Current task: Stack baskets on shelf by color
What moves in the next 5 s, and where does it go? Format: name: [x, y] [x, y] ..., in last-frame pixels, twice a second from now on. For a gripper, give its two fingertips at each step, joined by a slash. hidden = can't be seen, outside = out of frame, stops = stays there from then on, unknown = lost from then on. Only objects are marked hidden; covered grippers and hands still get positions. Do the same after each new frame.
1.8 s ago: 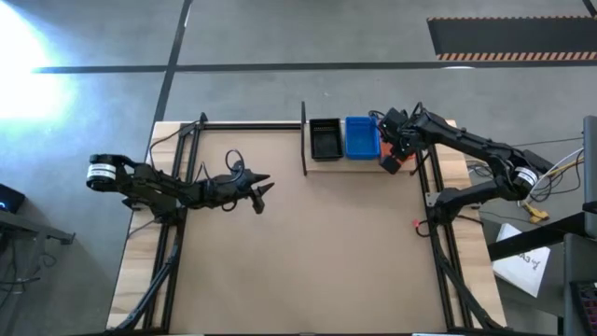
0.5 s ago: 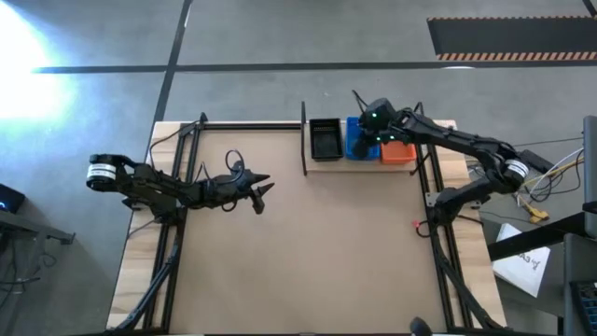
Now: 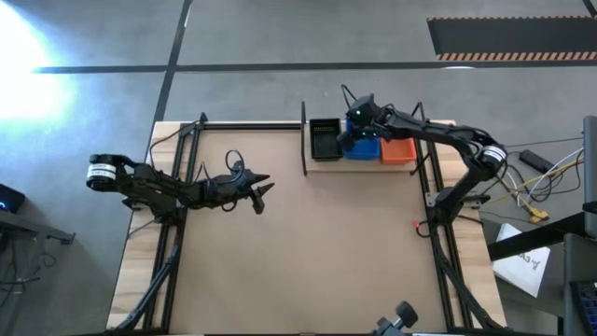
robot's left gripper: [271, 176]/[275, 183] [271, 176]/[275, 183] [271, 176]/[275, 183] [272, 176]/[275, 183] [273, 179]/[276, 186] [259, 174]/[262, 180] [243, 175]/[243, 175] [234, 178]/[234, 178] [236, 187]/[236, 187] [238, 189]/[238, 189] [235, 183]/[235, 183]
robot's right gripper: [350, 127]/[350, 127] [353, 122]/[353, 122] [374, 148]/[374, 148] [368, 209]/[368, 209] [381, 215]/[381, 215] [380, 220]/[380, 220] [380, 221]/[380, 221] [379, 220]/[379, 220] [378, 218]/[378, 218] [377, 207]/[377, 207] [377, 208]/[377, 208]

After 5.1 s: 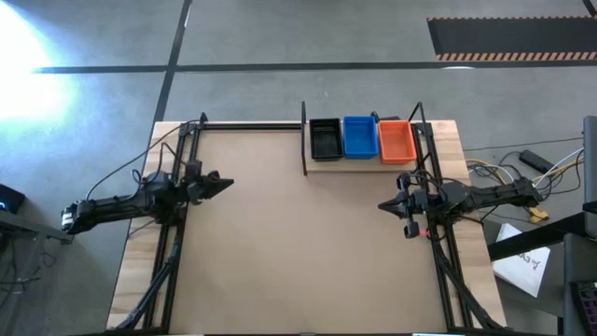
robot's left gripper: [234, 182]/[234, 182] [227, 180]/[227, 180] [223, 187]/[223, 187] [226, 189]/[226, 189] [230, 187]/[230, 187] [237, 195]/[237, 195] [240, 199]/[240, 199] [239, 199]/[239, 199] [235, 197]/[235, 197] stops

